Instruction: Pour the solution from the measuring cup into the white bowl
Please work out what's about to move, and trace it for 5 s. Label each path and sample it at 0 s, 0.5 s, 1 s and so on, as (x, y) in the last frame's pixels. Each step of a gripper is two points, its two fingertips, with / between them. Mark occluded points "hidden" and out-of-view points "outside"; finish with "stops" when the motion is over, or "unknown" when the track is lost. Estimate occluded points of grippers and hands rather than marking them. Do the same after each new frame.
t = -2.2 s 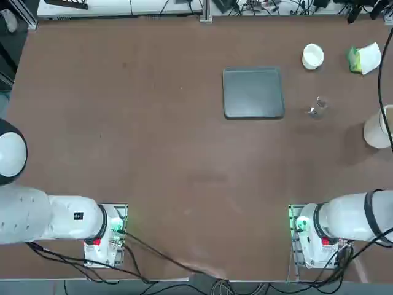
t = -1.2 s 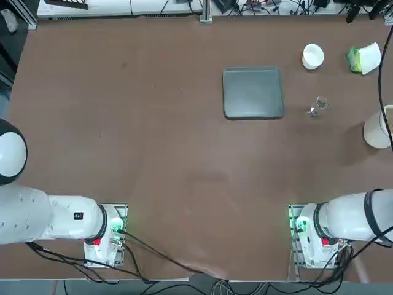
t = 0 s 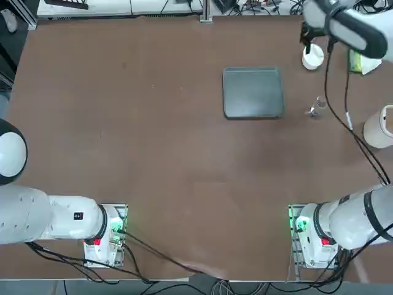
right gripper: (308, 53)/(330, 52) (305, 64)/(322, 71) (302, 75)/(314, 90) (305, 86)/(313, 105) (309, 91)/(316, 110) (311, 92)/(317, 111) (312, 94)/(317, 113) (314, 95)/(318, 114) (316, 96)/(319, 114) stops

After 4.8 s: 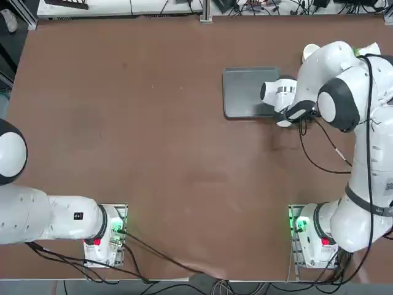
right gripper: (317, 97)/(320, 116) (318, 98)/(320, 116) (318, 100)/(321, 116) (319, 103)/(321, 114) (319, 101)/(321, 112) (321, 89)/(323, 100) (317, 76)/(321, 87) (314, 62)/(318, 73) (316, 59)/(320, 69) (317, 56)/(322, 66) (318, 55)/(324, 64)

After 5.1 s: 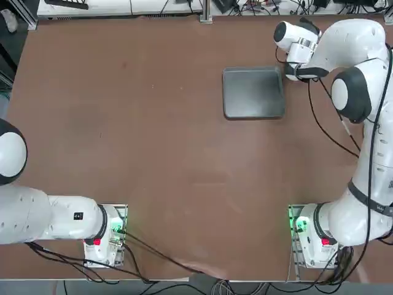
clear measuring cup: hidden hidden hidden hidden hidden (314, 57) (317, 56) (319, 56) (321, 56) stops
right gripper: (318, 55)/(325, 64) (315, 56)/(323, 64) (314, 56)/(322, 63) (312, 56)/(322, 62) (311, 56)/(321, 61) (309, 55)/(321, 59) (311, 55)/(324, 58) (313, 57)/(325, 59) (315, 57)/(327, 58) stops

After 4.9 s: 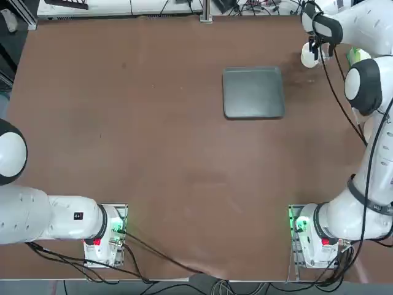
clear measuring cup: (324, 55) (322, 55) (320, 54) (319, 53) hidden hidden (319, 47) (327, 52) (328, 78) hidden hidden
right gripper: (317, 57)/(330, 57) (316, 56)/(328, 54) (314, 55)/(325, 53) (313, 54)/(324, 50) (312, 52)/(322, 49) (311, 52)/(321, 48) (314, 49)/(325, 47) (322, 54)/(335, 55) (322, 77)/(335, 81) (320, 89)/(331, 96) (319, 102)/(327, 112)

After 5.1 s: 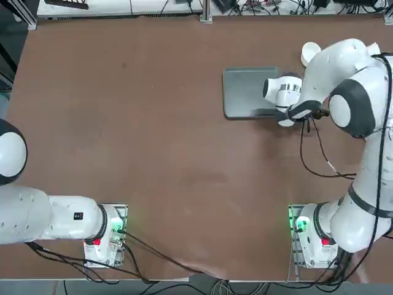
right gripper: (319, 105)/(326, 116) (318, 105)/(325, 115) (318, 111)/(325, 121) (318, 111)/(325, 122) (316, 106)/(324, 120) (313, 102)/(322, 118) (310, 98)/(321, 116) (305, 97)/(316, 114) (298, 91)/(312, 108) (300, 68)/(317, 78) (306, 48)/(325, 53)

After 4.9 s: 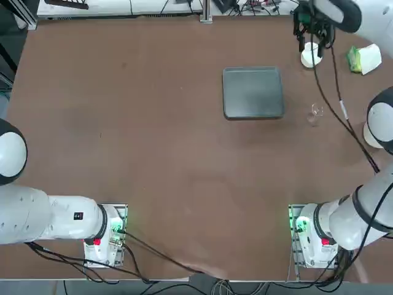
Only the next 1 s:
right gripper: (301, 51)/(320, 57) (321, 39)/(342, 41) (340, 26)/(364, 26)

